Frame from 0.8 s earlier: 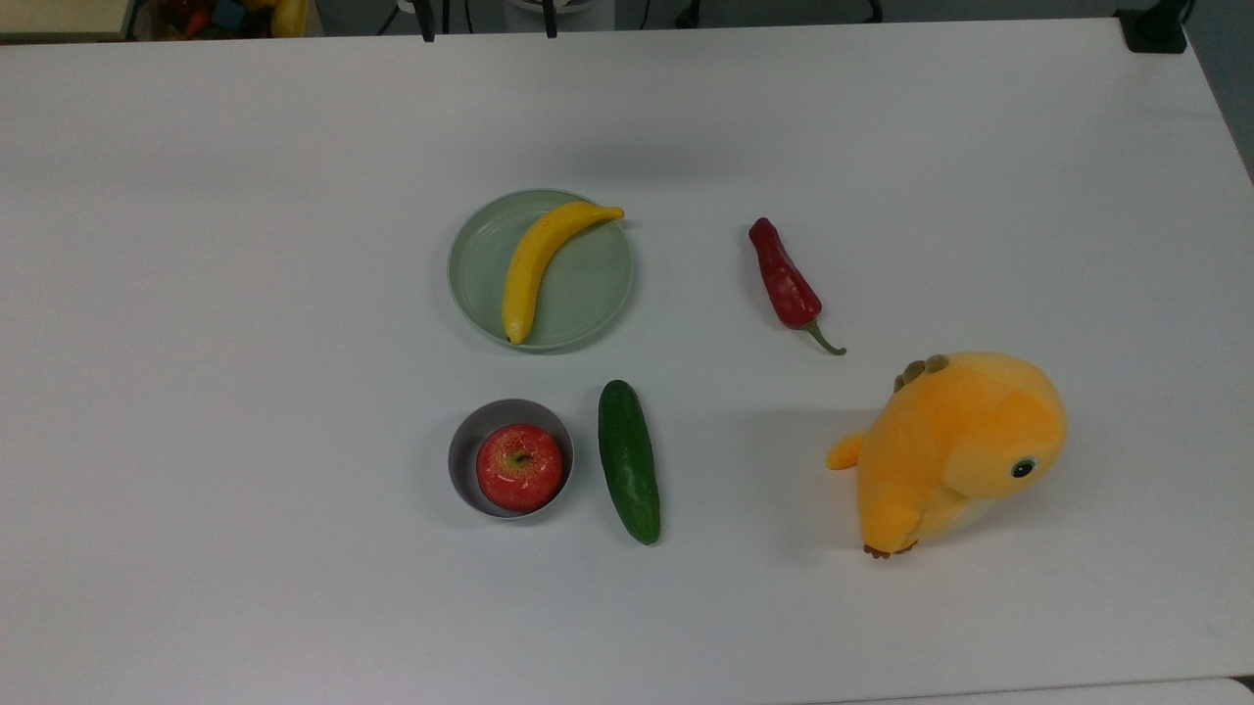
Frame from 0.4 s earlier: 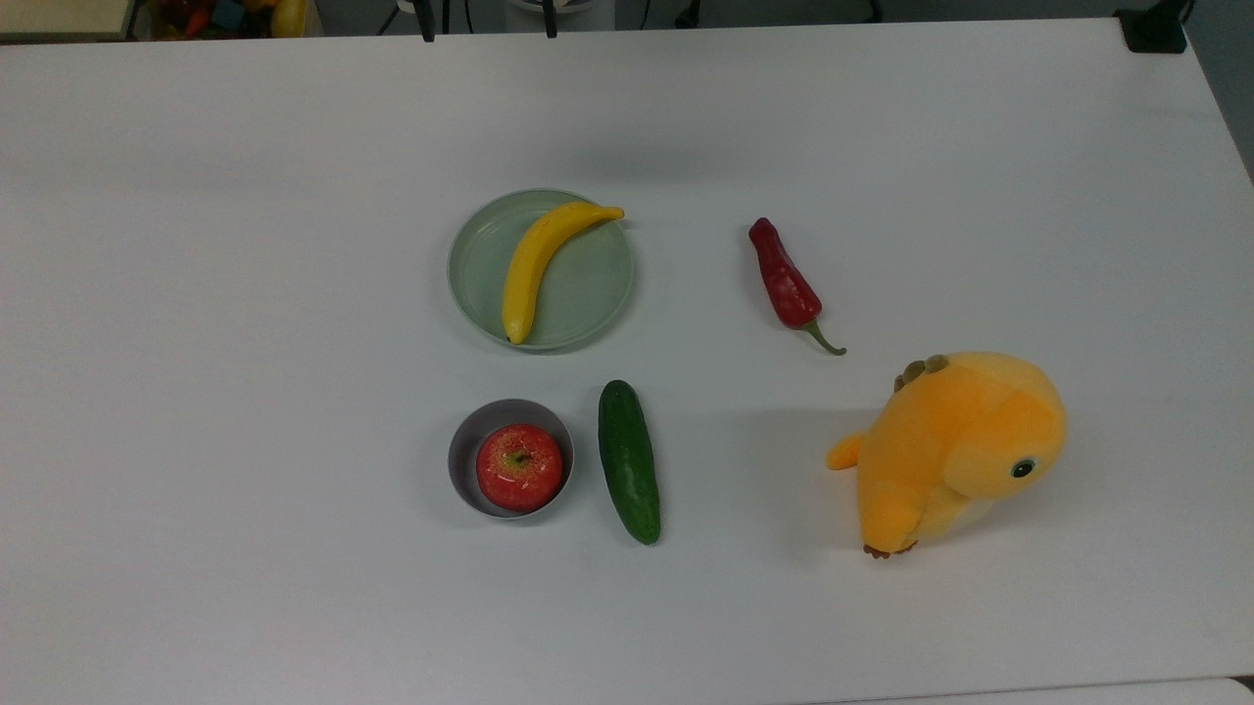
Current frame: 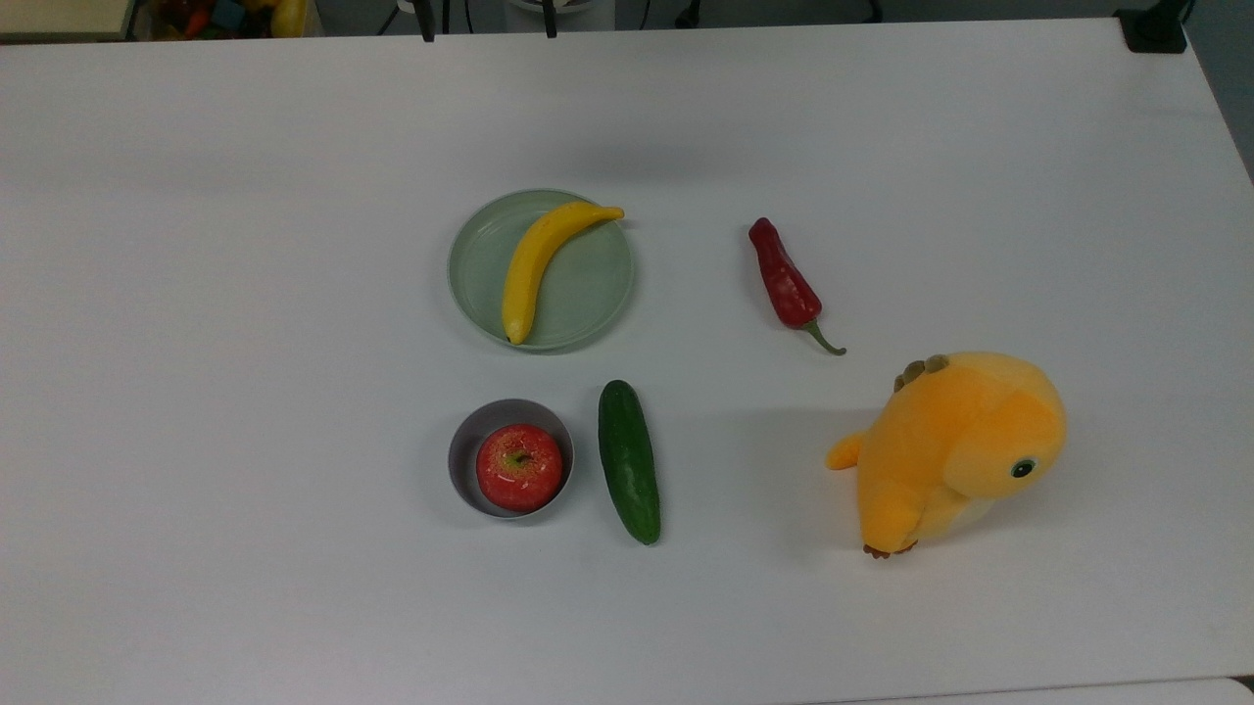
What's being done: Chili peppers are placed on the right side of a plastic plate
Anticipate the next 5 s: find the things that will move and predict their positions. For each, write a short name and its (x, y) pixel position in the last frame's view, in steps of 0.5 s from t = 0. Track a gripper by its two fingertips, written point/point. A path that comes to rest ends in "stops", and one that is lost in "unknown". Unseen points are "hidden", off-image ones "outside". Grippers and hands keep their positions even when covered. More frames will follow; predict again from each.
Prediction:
gripper: (436, 34)/(547, 31) (437, 35)/(548, 30) (440, 46)/(549, 28) (517, 55)/(614, 25) (623, 73)/(717, 42) (692, 132)/(781, 104) (736, 205)/(821, 182) (753, 239)/(834, 217) (748, 277)/(826, 262) (766, 282)/(799, 276) (766, 268)/(799, 262)

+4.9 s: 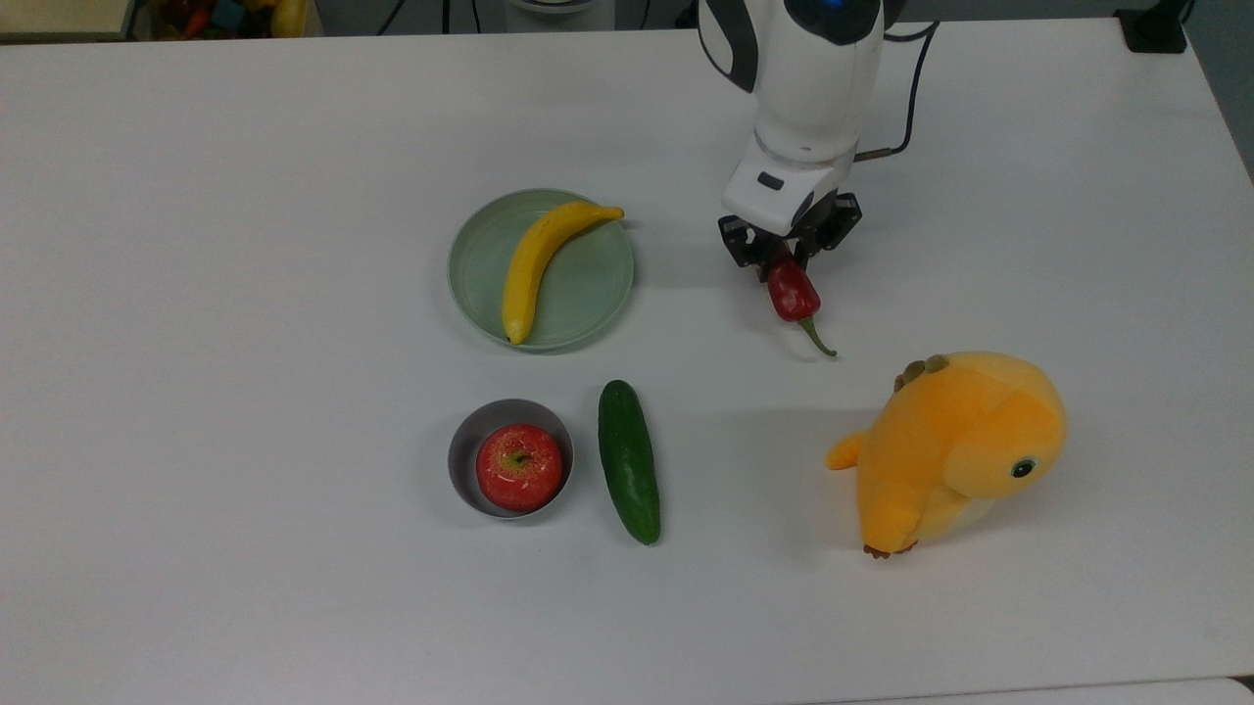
red chili pepper: (790, 280) (753, 201) (616, 171) (479, 162) (395, 191) (377, 235) (375, 279) (401, 292) stops
gripper: (766, 274)/(798, 268) (736, 203)/(773, 198) (602, 144)/(644, 142) (446, 152)/(487, 146) (374, 179)/(412, 175) (348, 226)/(383, 224) (358, 270)/(391, 268) (387, 286)/(424, 283) (356, 279)/(435, 273) (321, 221)/(409, 218) (289, 11)/(386, 19)

